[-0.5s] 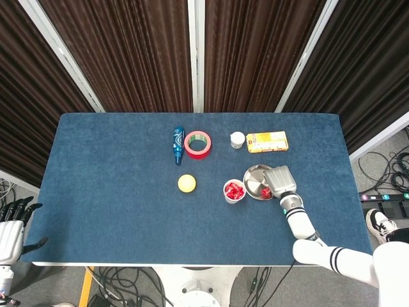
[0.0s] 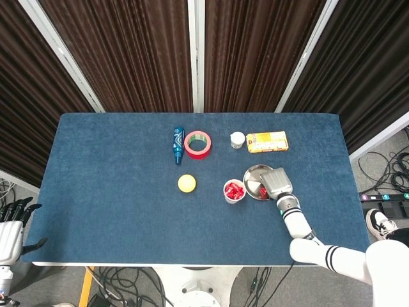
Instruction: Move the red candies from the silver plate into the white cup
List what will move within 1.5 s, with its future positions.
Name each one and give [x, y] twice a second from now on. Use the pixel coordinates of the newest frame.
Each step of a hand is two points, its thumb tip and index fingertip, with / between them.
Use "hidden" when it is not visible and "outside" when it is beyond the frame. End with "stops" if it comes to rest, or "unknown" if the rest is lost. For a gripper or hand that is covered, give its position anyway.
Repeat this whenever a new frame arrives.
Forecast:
red wrapped candy: [264, 191] [248, 184] [239, 185] [236, 188]
right robot hand: [265, 192]/[261, 184] [250, 186]/[246, 178] [243, 189]/[235, 174] [243, 193]/[231, 173]

